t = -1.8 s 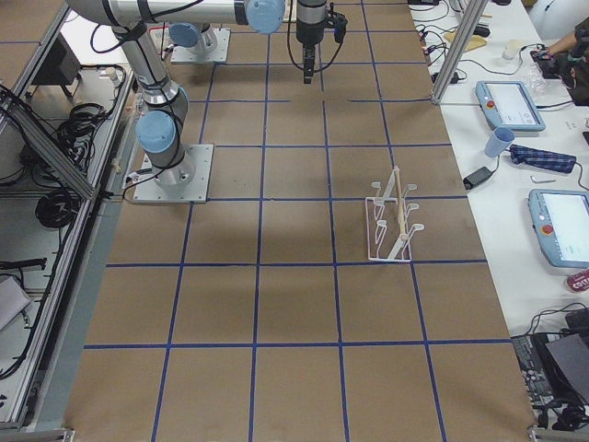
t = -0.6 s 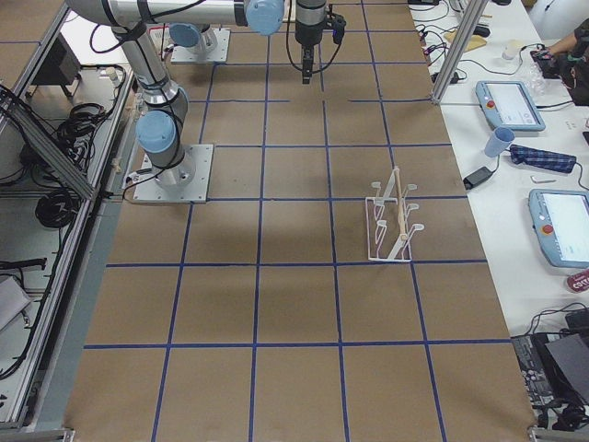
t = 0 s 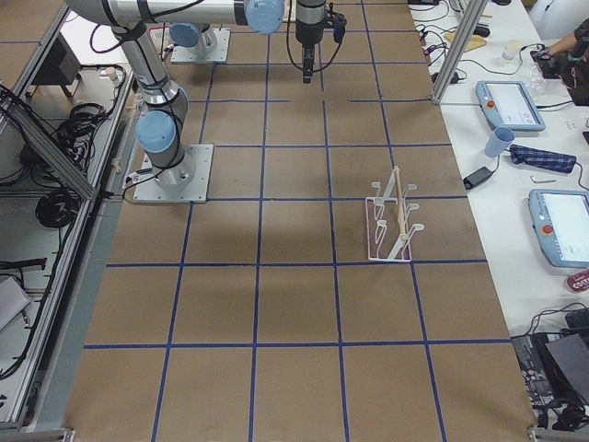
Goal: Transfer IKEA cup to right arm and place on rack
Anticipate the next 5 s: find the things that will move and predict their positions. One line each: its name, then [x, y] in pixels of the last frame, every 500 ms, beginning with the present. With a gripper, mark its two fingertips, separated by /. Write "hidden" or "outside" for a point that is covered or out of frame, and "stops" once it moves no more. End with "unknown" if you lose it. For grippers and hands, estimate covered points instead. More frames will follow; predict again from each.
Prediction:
robot's right gripper: [307, 63]/[307, 82] [308, 63]/[307, 82] [308, 63]/[308, 82] [308, 59]/[307, 80] [311, 36]/[310, 61] [322, 12]/[319, 42] outside/[323, 27] [325, 2]/[320, 31] outside/[320, 25] outside/[320, 7] outside

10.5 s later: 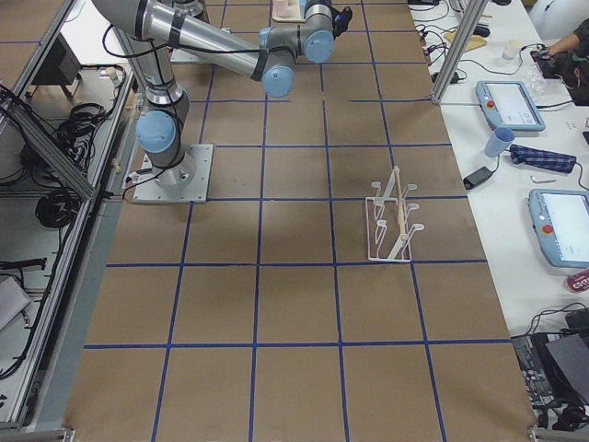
light blue cup: hidden hidden hidden hidden hidden hidden [311, 68] [315, 80] [321, 101] [330, 124] [346, 154]
robot's right gripper: outside outside outside outside outside/[321, 12] [329, 12]/[318, 30] [324, 41]/[315, 58] [316, 72]/[311, 87] [320, 90]/[319, 104] [337, 114]/[339, 129] [350, 142]/[355, 157]

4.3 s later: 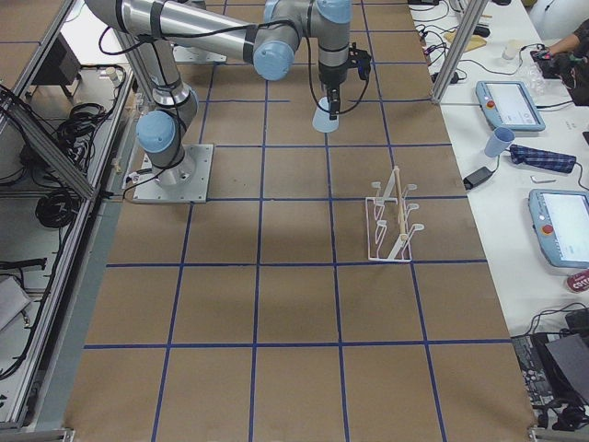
light blue cup: [326, 115] [341, 145] [355, 162] [370, 171] [375, 176] [377, 180] [375, 182] [374, 185] [373, 188] [371, 190] [369, 191]
robot's right gripper: [332, 104]/[334, 119] [345, 135]/[350, 151] [361, 150]/[368, 165] [372, 159]/[380, 174] [379, 164]/[387, 179] [379, 166]/[387, 182] [378, 169]/[385, 185] [377, 173]/[384, 188] [376, 174]/[384, 192] [377, 168]/[387, 191] [361, 139]/[369, 163]

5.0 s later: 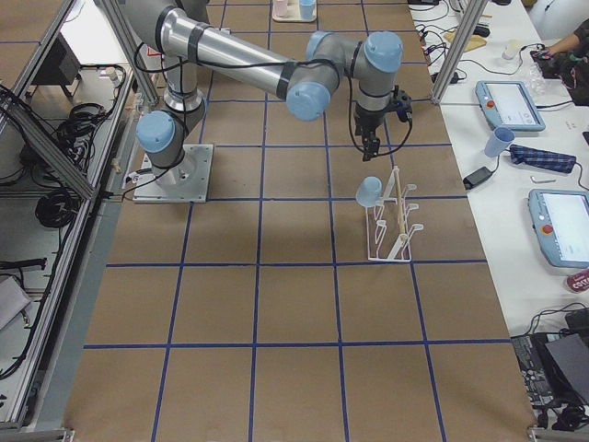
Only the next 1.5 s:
robot's right gripper: [359, 134]/[366, 158] [332, 80]/[334, 102] [314, 59]/[315, 79] [299, 59]/[298, 78]

